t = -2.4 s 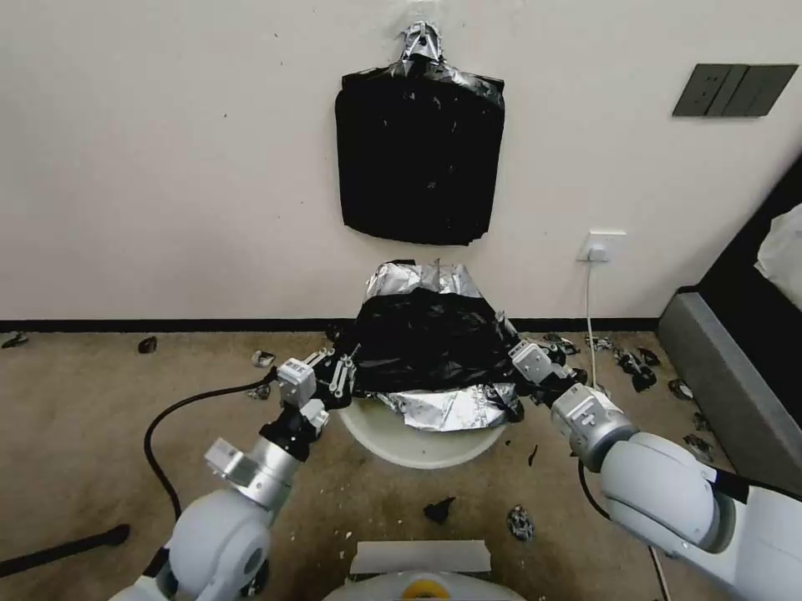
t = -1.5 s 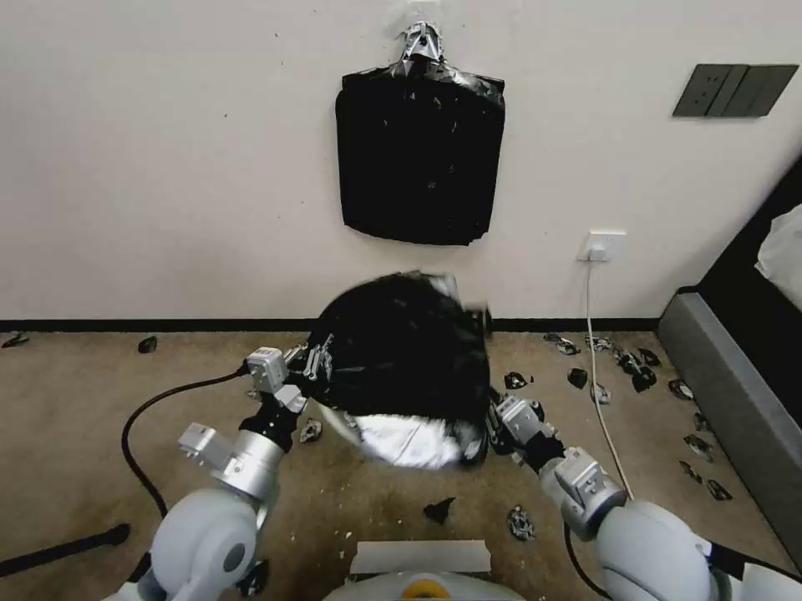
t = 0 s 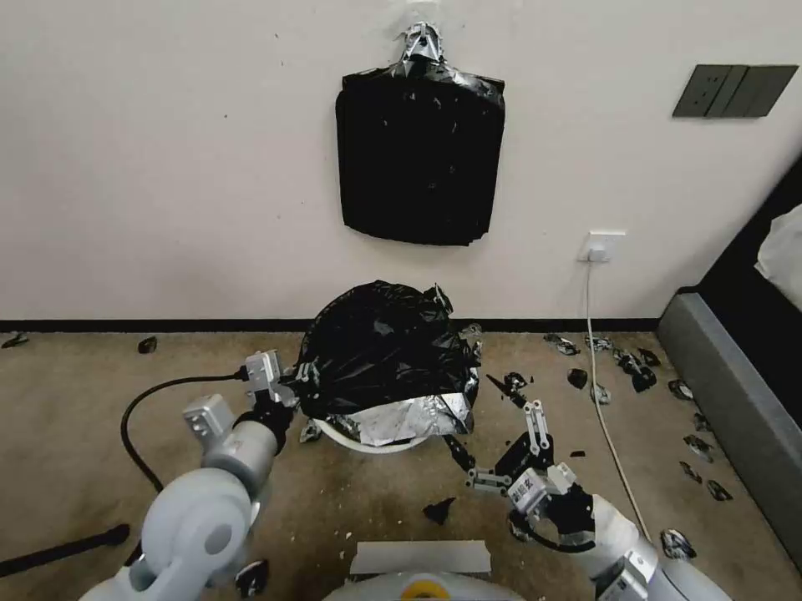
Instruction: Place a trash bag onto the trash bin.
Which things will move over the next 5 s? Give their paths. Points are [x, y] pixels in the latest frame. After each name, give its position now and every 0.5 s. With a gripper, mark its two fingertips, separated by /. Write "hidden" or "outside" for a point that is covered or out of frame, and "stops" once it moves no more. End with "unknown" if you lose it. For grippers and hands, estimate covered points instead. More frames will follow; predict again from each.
black and silver trash bag: [392, 363] [396, 364] [397, 363] [398, 369] [402, 388] [405, 399] [397, 392] [386, 382] [396, 387] [405, 392] [411, 394]
white round trash bin: [388, 374] [392, 377] [394, 378] [397, 380] [400, 386] [403, 394] [395, 387] [385, 377] [395, 384] [405, 391] [411, 394]
robot's left gripper: [319, 351]/[321, 350] [324, 352]/[326, 351] [324, 352]/[326, 352] [328, 356]/[330, 356] [334, 371]/[336, 370] [337, 385]/[339, 384] [337, 383]/[339, 382] [319, 365]/[321, 364] [331, 359]/[333, 359] [340, 360]/[343, 360] [346, 361]/[348, 361]
robot's right gripper: [490, 380]/[444, 435] [478, 385]/[445, 427] [458, 392]/[446, 406] [424, 446]/[424, 446] [426, 477]/[426, 477] [445, 482]/[445, 482] [441, 479]/[437, 491] [469, 449]/[444, 497] [494, 409]/[466, 428] [443, 375]/[443, 375] [422, 369]/[422, 369]

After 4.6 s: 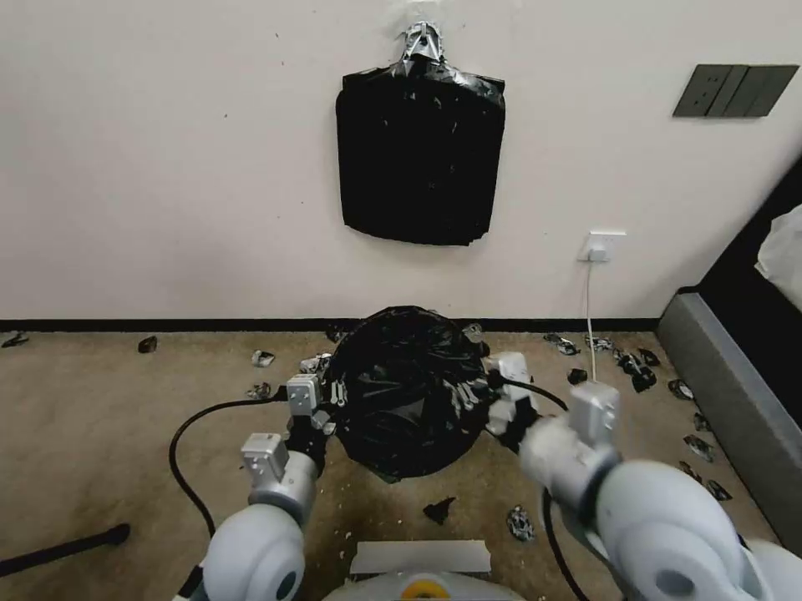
black and silver trash bag: [407, 393] [411, 394] [416, 398] [422, 404] [424, 408] [429, 409] [434, 413] [434, 414] [428, 421] [421, 428] [426, 424]
white round trash bin: [407, 392] [411, 394] [416, 398] [422, 404] [424, 409] [429, 411] [432, 416] [432, 417] [426, 422] [420, 427] [426, 424]
robot's left gripper: [342, 362]/[344, 362] [348, 361]/[350, 361] [351, 364]/[354, 364] [354, 369]/[357, 369] [359, 374]/[361, 374] [359, 373]/[362, 373] [361, 376]/[364, 376] [362, 377]/[365, 377] [357, 395]/[359, 395] [362, 414]/[364, 413] [362, 414]/[379, 408]
robot's right gripper: [438, 370]/[438, 370] [420, 371]/[420, 371] [421, 384]/[420, 384] [415, 390]/[414, 391] [412, 384]/[412, 384] [413, 390]/[413, 390] [417, 393]/[417, 393] [419, 395]/[419, 395] [428, 400]/[413, 406] [462, 393]/[417, 412] [470, 393]/[416, 415]

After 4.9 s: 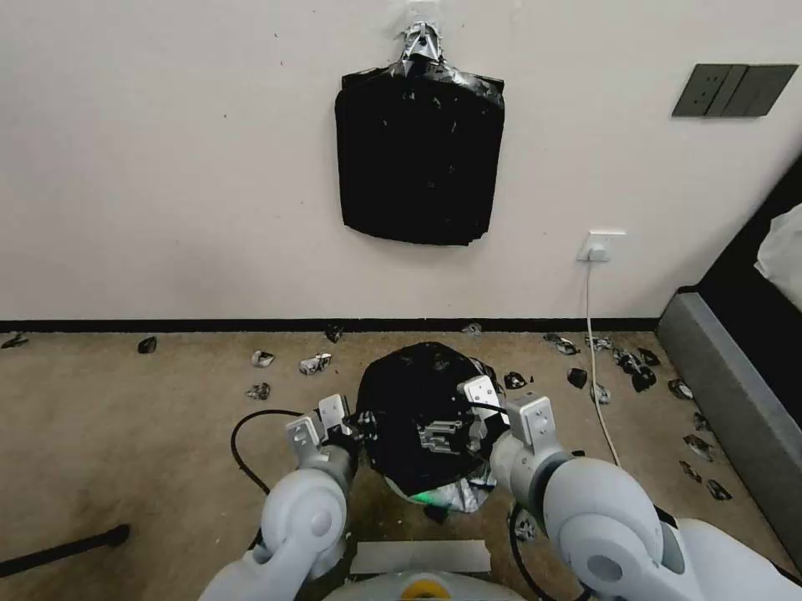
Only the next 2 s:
robot's left gripper: [363, 414]/[375, 410] [331, 377]/[373, 373] [233, 387]/[298, 384] [221, 415]/[289, 414] [222, 414]/[290, 413]
robot's right gripper: [469, 392]/[416, 414] [485, 370]/[430, 388] [579, 367]/[517, 375] [610, 401]/[543, 402] [609, 399]/[542, 400]

